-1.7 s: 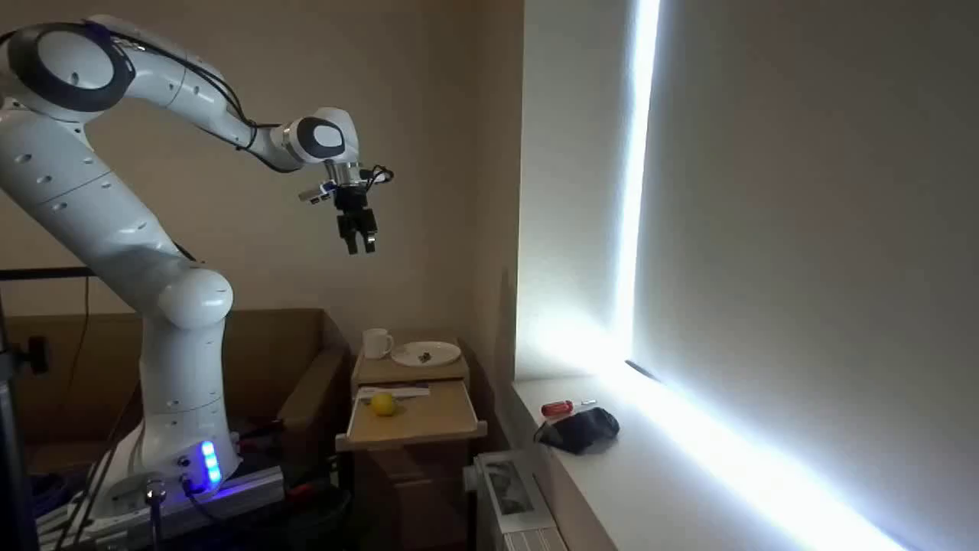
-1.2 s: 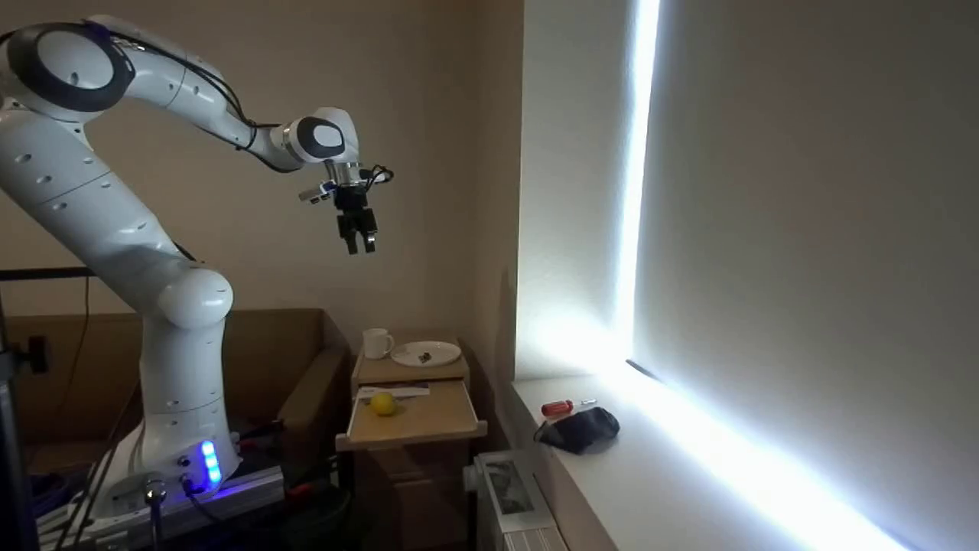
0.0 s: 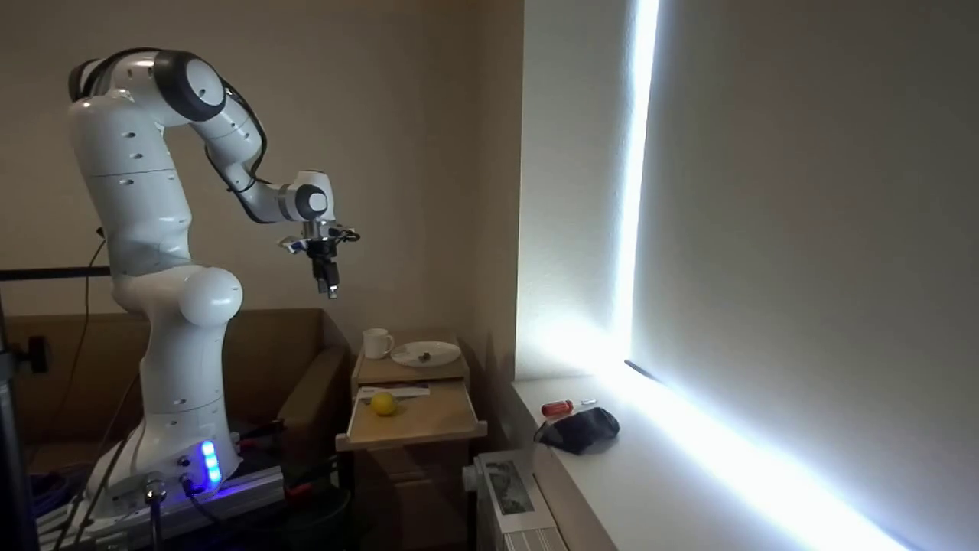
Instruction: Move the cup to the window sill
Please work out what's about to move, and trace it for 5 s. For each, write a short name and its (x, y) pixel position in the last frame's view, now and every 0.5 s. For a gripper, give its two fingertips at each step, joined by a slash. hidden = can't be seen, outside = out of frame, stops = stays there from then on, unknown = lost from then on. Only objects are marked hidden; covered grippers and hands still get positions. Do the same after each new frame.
white mug: (376, 343) (376, 343) (376, 343) (376, 343) (376, 343) (376, 343) (376, 343) (378, 342) (380, 342) (384, 338) (396, 320)
gripper: (334, 297)/(324, 292) (326, 325)/(326, 320) (329, 317)/(334, 306) (343, 327)/(352, 316) (347, 329)/(359, 317) (356, 337)/(369, 325) (364, 342)/(379, 329) (367, 347)/(380, 336) (372, 345)/(377, 341) (370, 345)/(371, 344) (370, 327)/(371, 327)

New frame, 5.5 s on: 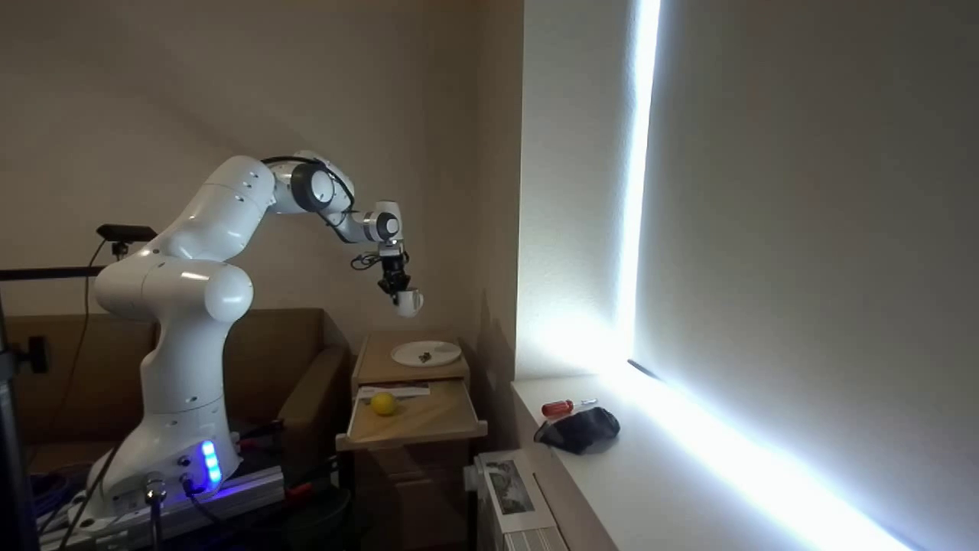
white mug: (408, 303) (434, 306) (455, 327) (480, 355) (501, 359) (522, 362) (538, 366) (542, 374) (546, 382) stops
gripper: (398, 305)/(398, 304) (422, 304)/(424, 304) (437, 321)/(439, 322) (463, 352)/(465, 352) (481, 357)/(482, 357) (487, 364)/(489, 364) (529, 359)/(530, 360) (538, 372)/(539, 373) (540, 379)/(541, 380) (533, 373)/(542, 377) (535, 343)/(555, 349)

